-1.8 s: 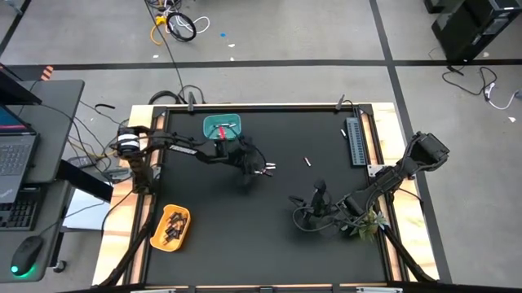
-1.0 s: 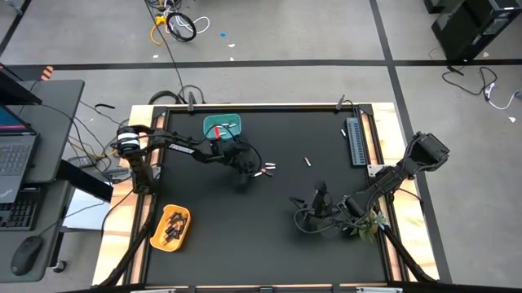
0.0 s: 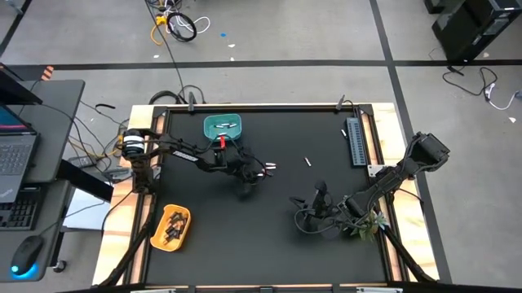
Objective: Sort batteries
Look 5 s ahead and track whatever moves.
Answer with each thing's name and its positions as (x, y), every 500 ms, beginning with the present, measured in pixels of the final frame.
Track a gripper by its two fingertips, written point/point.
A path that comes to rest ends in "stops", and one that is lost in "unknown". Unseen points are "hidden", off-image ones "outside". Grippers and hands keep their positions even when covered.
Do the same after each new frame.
silver battery: (259, 174) (258, 168) (232, 136) hidden hidden (221, 136) stops
silver battery: (270, 164) (270, 164) (270, 164) (270, 164) (270, 164) (270, 164) (270, 164) (270, 162) (272, 156) (272, 153) (272, 149)
silver battery: (271, 168) (271, 168) (271, 168) (271, 168) (271, 168) (271, 168) (271, 168) (272, 165) (272, 161) (272, 158) (272, 154)
left gripper: (259, 172)/(259, 177) (258, 165)/(258, 170) (232, 133)/(233, 138) (236, 137)/(237, 145) (248, 150)/(247, 162) (260, 161)/(257, 174) (268, 167)/(263, 180) (268, 168)/(264, 180) (269, 165)/(265, 181) (268, 170)/(265, 181) (266, 174)/(264, 181)

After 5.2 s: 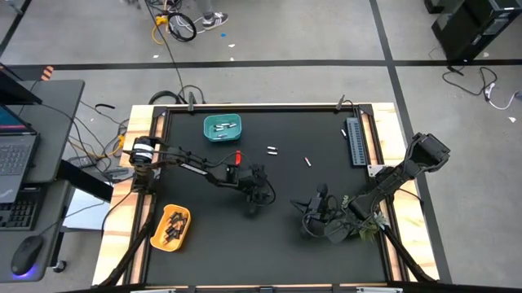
left gripper: (266, 176)/(264, 181) (237, 193)/(234, 198) (208, 210)/(205, 215) (191, 217)/(186, 221) (180, 219)/(174, 224) (182, 210)/(176, 220) (188, 175)/(195, 191) (204, 170)/(205, 186) (220, 174)/(225, 190) (235, 179)/(238, 192) (238, 180)/(240, 193)
right gripper: (290, 201)/(294, 199) (295, 191)/(299, 189) (299, 182)/(304, 180) (295, 179)/(300, 177) (293, 181)/(298, 178) (290, 182)/(295, 175) (280, 166)/(287, 153) (279, 157)/(282, 147) (294, 159)/(297, 149) (302, 165)/(306, 156) (304, 165)/(308, 159)

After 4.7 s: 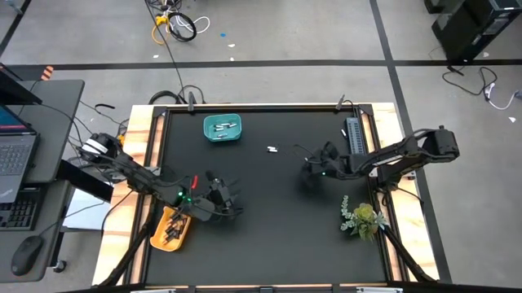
silver battery: (308, 162) (305, 162) (301, 163) (291, 170) (280, 177) hidden hidden (237, 151) (224, 132) (220, 127) (218, 128)
left gripper: (238, 180)/(240, 194) (238, 180)/(240, 193) (235, 181)/(238, 193) (225, 180)/(230, 192) (215, 180)/(222, 191) (216, 180)/(222, 193) (217, 179)/(222, 192) (218, 177)/(223, 190) (220, 181)/(223, 193) (220, 184)/(220, 196) (221, 185)/(220, 196)
right gripper: (304, 165)/(309, 158) (303, 164)/(307, 159) (301, 165)/(304, 162) (290, 172)/(293, 168) (280, 179)/(283, 175) (272, 181)/(275, 177) (257, 170)/(260, 166) (241, 156)/(243, 152) (225, 134)/(226, 130) (221, 129)/(222, 125) (220, 131)/(221, 123)

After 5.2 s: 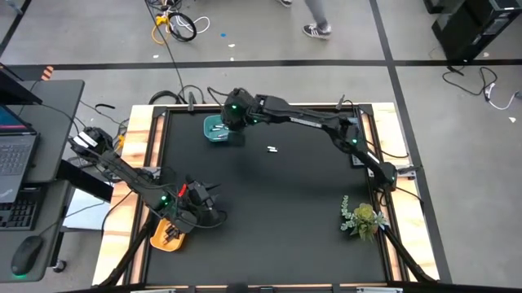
silver battery: (272, 151) hidden (272, 151) (272, 151) hidden (272, 151) (272, 151) (269, 156) (267, 161) (255, 156) (231, 135)
left gripper: (221, 185)/(220, 196) (224, 179)/(223, 190) (244, 166)/(243, 176) (263, 152)/(262, 164) (273, 146)/(270, 158) (273, 146)/(271, 156) (272, 149)/(271, 154) (270, 154)/(269, 159) (267, 159)/(267, 164) (255, 153)/(255, 158) (231, 132)/(231, 137)
right gripper: (220, 131)/(221, 122) (244, 156)/(246, 146) (276, 181)/(280, 172) (288, 189)/(293, 181) (294, 191)/(298, 184) stops

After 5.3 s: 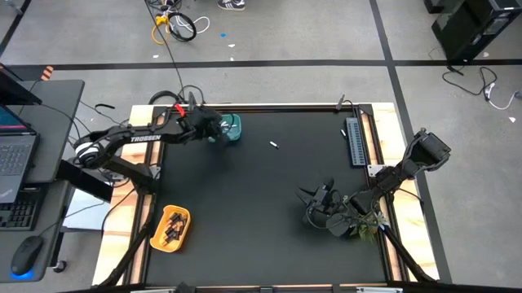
silver battery: (274, 145) (274, 145) (274, 145) (274, 145) (274, 145) (274, 145) (274, 145) (274, 145) (274, 145) (269, 146) (250, 148)
left gripper: (223, 125)/(224, 130) (239, 128)/(239, 135) (255, 131)/(255, 140) (269, 133)/(267, 145) (273, 139)/(269, 151) (265, 146)/(262, 158) (252, 149)/(250, 161) (250, 148)/(248, 159) (249, 147)/(246, 157) (246, 146)/(242, 157) (236, 146)/(231, 155)
right gripper: (295, 194)/(299, 187) (295, 194)/(298, 187) (295, 194)/(298, 188) (295, 195)/(297, 188) (295, 191)/(298, 184) (292, 172)/(296, 163) (285, 151)/(290, 142) (279, 150)/(284, 142) (273, 148)/(277, 143) (267, 149)/(271, 145) (250, 151)/(253, 147)

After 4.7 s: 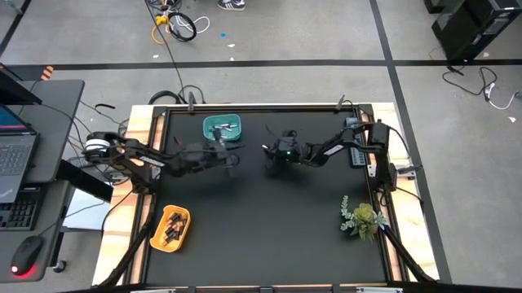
silver battery: (266, 147) (240, 149) (222, 128) stops
left gripper: (245, 146)/(240, 156) (231, 146)/(226, 155) (228, 144)/(222, 151) (223, 142)/(218, 150) stops
right gripper: (265, 150)/(268, 146) (241, 151)/(243, 147) (223, 130)/(223, 126) (222, 132)/(223, 126) (244, 127)/(246, 120) (272, 120)/(275, 112) (319, 125)/(325, 116) (335, 132)/(343, 125) (337, 133)/(344, 126) stops

